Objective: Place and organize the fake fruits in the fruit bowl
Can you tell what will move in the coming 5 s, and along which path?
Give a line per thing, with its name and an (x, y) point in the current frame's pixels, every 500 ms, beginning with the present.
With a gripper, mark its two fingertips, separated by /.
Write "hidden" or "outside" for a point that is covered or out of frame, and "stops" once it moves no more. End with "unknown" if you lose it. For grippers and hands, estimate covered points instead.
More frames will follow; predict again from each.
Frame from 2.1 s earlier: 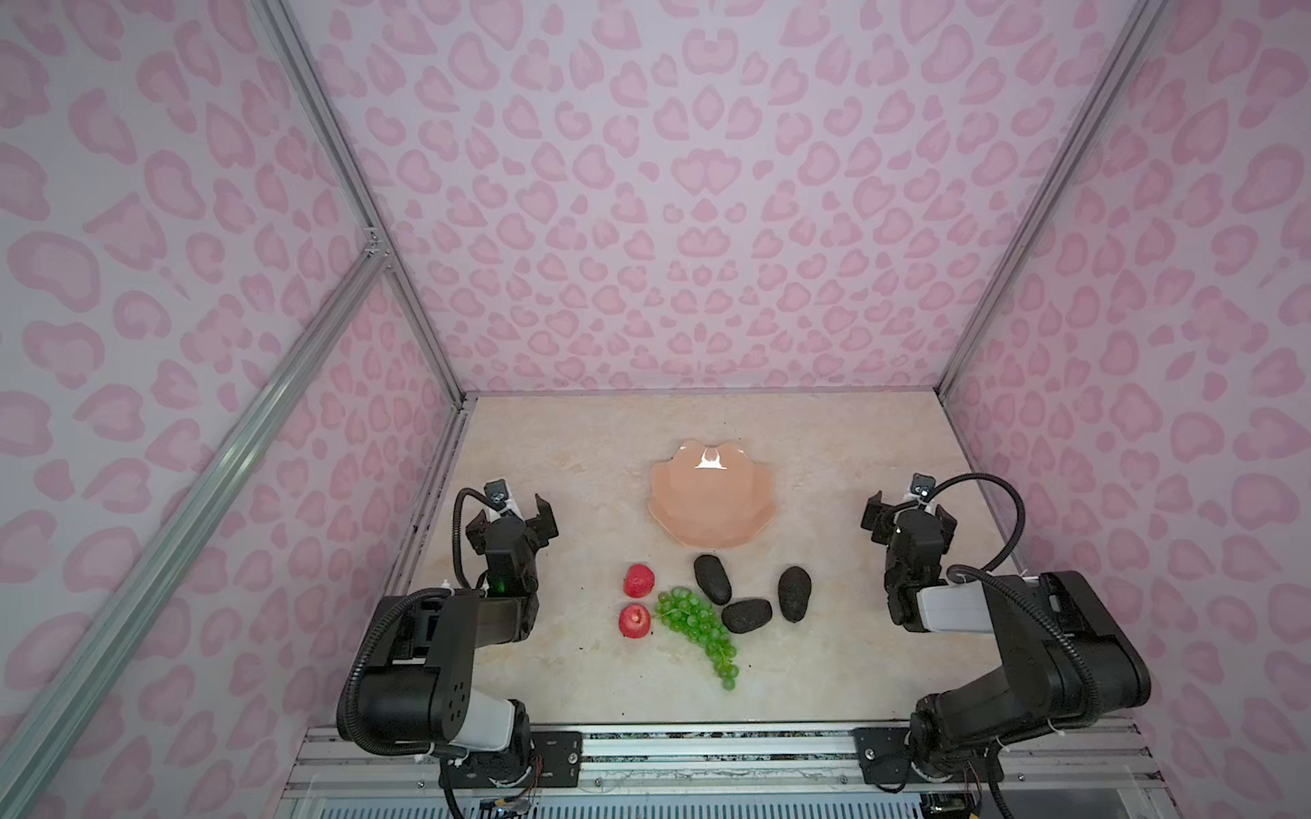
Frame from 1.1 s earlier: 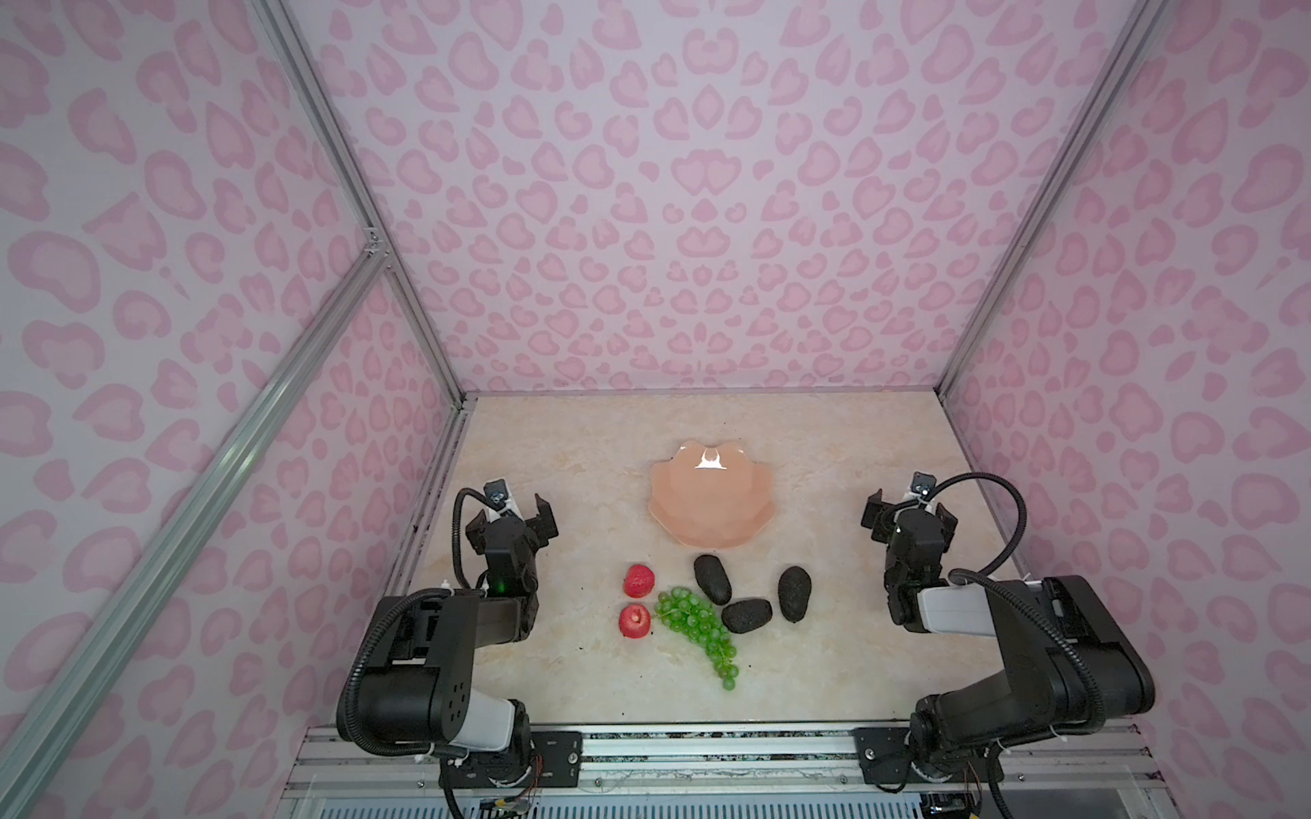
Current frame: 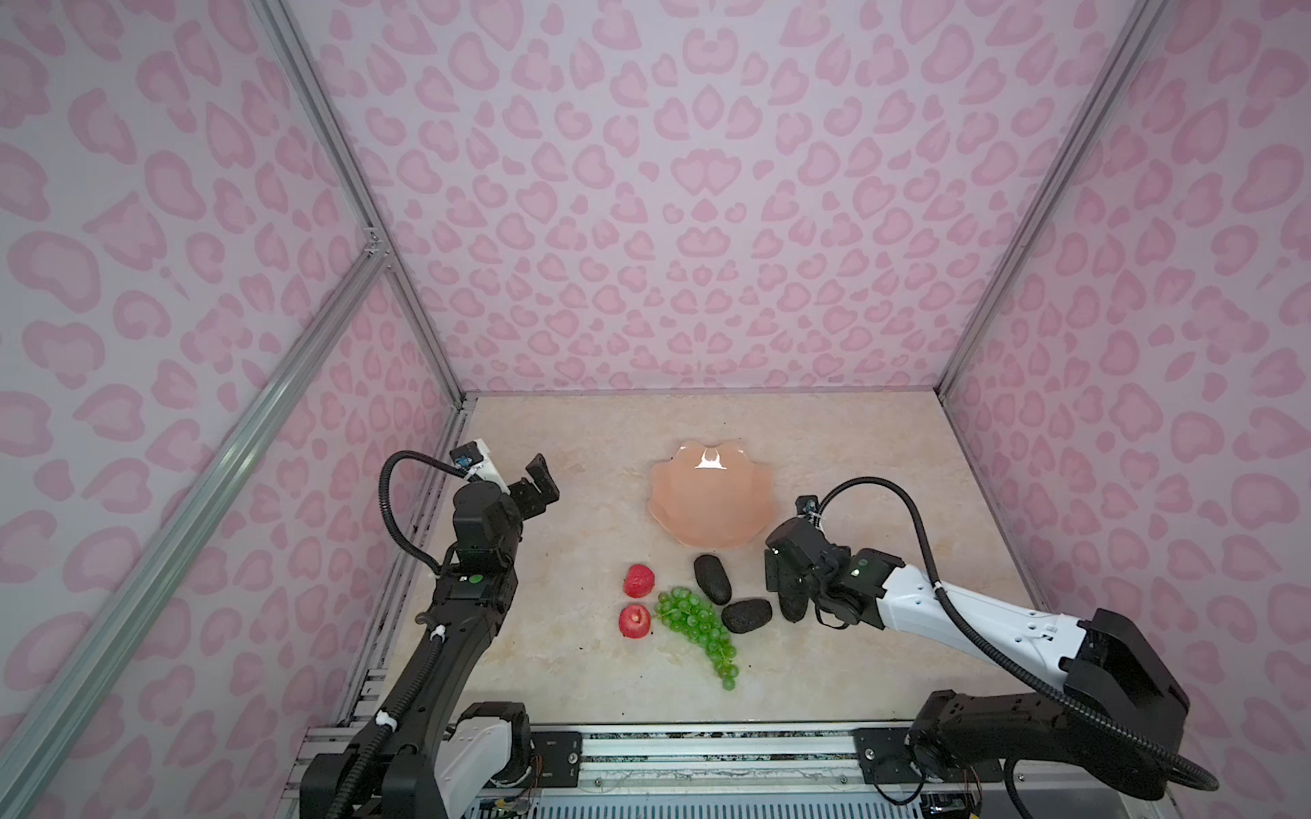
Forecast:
dark avocado: (795, 594) (793, 593) (791, 586) (734, 500) (710, 497) stops
robot's left gripper: (490, 478)/(541, 457) (495, 478)/(544, 458) (495, 481)/(544, 461) (501, 493)/(549, 472) (518, 512)/(565, 495) (568, 537)/(613, 526) (594, 554)/(638, 547) (620, 565)/(655, 563) (624, 555)/(649, 552) (613, 568)/(654, 565) (627, 584)/(659, 582)
robot's right gripper: (773, 560)/(825, 558) (780, 587)/(820, 588) (783, 574)/(808, 575) (729, 478)/(752, 477) (701, 500)/(722, 497) (700, 487)/(733, 483) (711, 461)/(754, 459) (726, 467)/(768, 466) (734, 468)/(776, 469) (744, 476)/(787, 478) (745, 479)/(787, 481)

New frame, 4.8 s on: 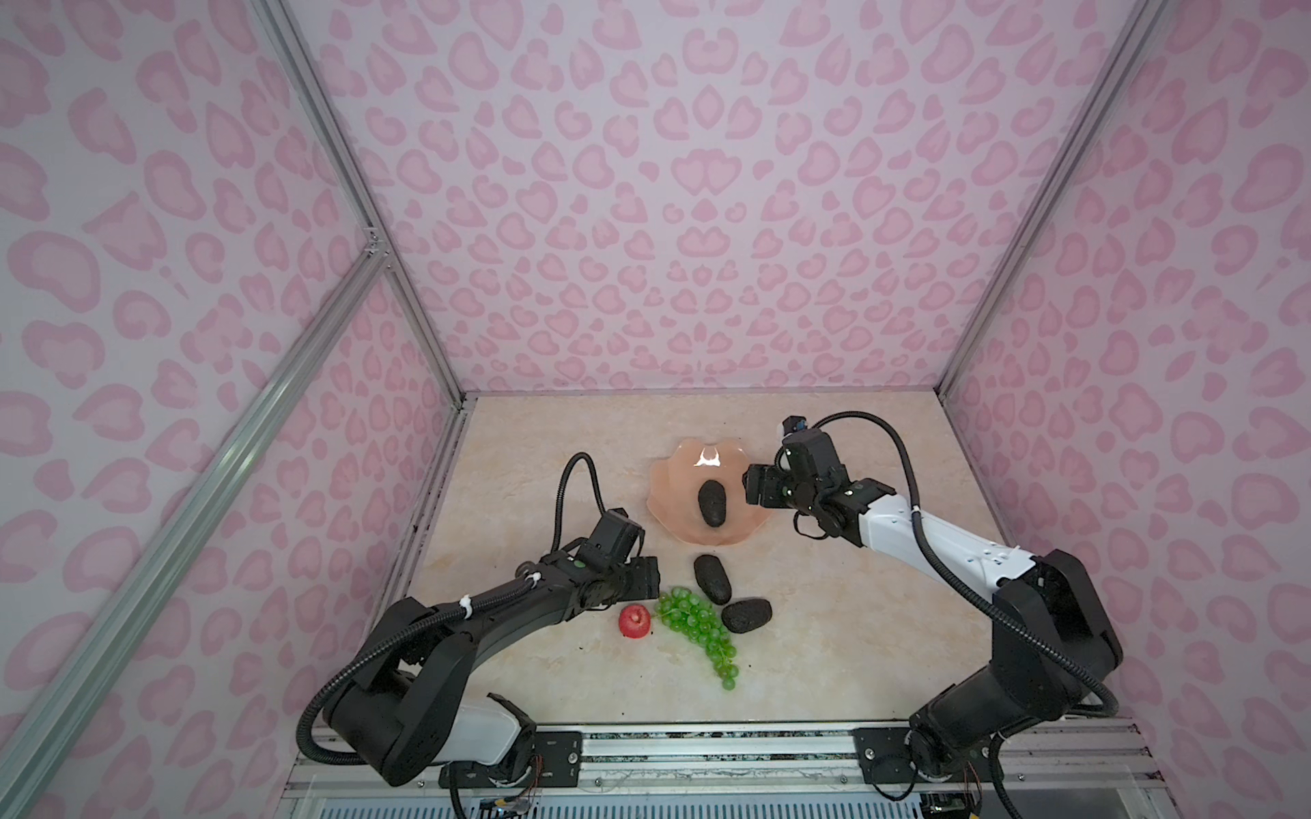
dark avocado: (746, 614) (746, 614) (746, 614) (746, 614) (746, 614) (744, 612) (737, 603) (731, 601) (724, 603) (721, 600) (734, 602)
robot's left gripper: (621, 582)/(659, 579) (632, 558)/(659, 557) (668, 491)/(694, 493) (675, 492)/(707, 492) (665, 479)/(702, 477) (612, 453)/(655, 448) (588, 462)/(633, 455) (587, 464)/(632, 457) (584, 469)/(629, 462) (579, 474)/(624, 466) (571, 476)/(617, 468)
robot's right gripper: (744, 478)/(787, 480) (745, 479)/(787, 482) (760, 515)/(804, 516) (749, 569)/(792, 563) (743, 610)/(785, 597) (728, 623)/(769, 612) (714, 603)/(753, 595) (724, 602)/(763, 573) (715, 618)/(740, 582) (710, 606)/(734, 568) (722, 604)/(733, 588)

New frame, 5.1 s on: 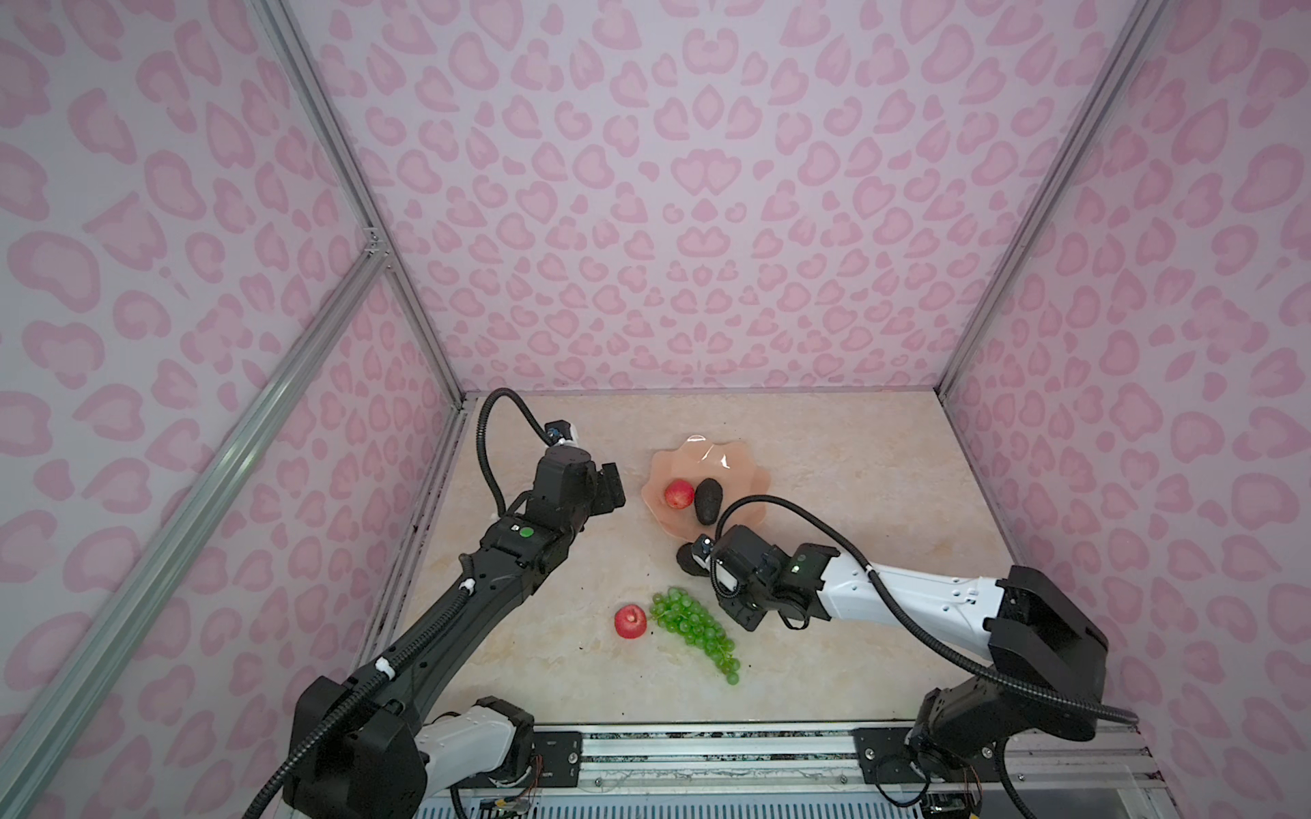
dark avocado: (737, 602) (723, 541) (685, 495) stops
red apple: (678, 493) (678, 493) hidden hidden (711, 467) stops
red apple: (631, 620) (631, 620) (631, 620) (631, 620) hidden hidden hidden (676, 500) (674, 498) stops
robot's left gripper: (569, 478)/(615, 469) (558, 491)/(605, 482) (569, 559)/(611, 549) (606, 607)/(647, 602) (612, 624)/(651, 621) (622, 570)/(649, 571) (661, 479)/(686, 480) (665, 480)/(700, 479) (590, 455)/(631, 446) (528, 494)/(574, 478) (531, 495)/(576, 479)
robot's right gripper: (728, 602)/(740, 585) (706, 521)/(724, 508) (670, 501)/(686, 489) (669, 490)/(701, 470) (705, 477)/(742, 464) (723, 485)/(760, 474) (751, 514)/(789, 506) (728, 576)/(763, 560) (694, 573)/(725, 552) (690, 570)/(706, 559) (727, 584)/(743, 573)

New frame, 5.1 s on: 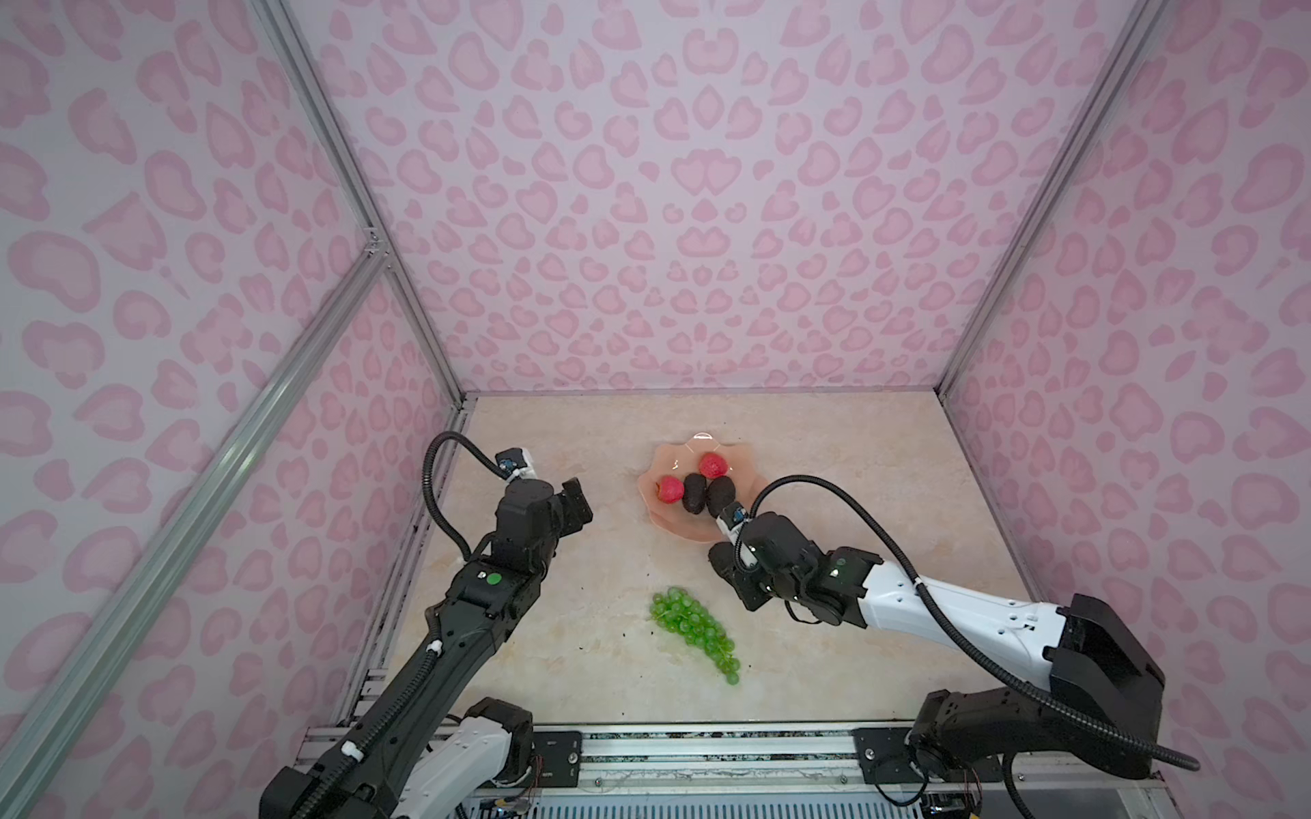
dark avocado: (729, 565) (708, 523) (701, 513) stops
green grape bunch: (696, 629) (696, 629) (696, 629) (694, 630) (693, 630) (689, 593) (698, 485) stops
robot's left gripper: (532, 497)/(577, 481) (550, 509)/(594, 500) (562, 510)/(606, 507) (562, 504)/(606, 503) (560, 503)/(604, 503) (560, 500)/(604, 500) (560, 495)/(605, 494) (562, 488)/(606, 487) (522, 492)/(580, 485) (473, 527)/(524, 508) (485, 513)/(535, 499)
robot's right gripper: (726, 573)/(742, 562) (691, 508)/(707, 497) (687, 515)/(717, 493) (686, 627)/(716, 590) (681, 643)/(697, 620) (681, 600)/(689, 592) (690, 484)/(699, 478) (682, 479)/(710, 468) (718, 459)/(760, 445) (865, 496)/(923, 504) (868, 501)/(923, 509)

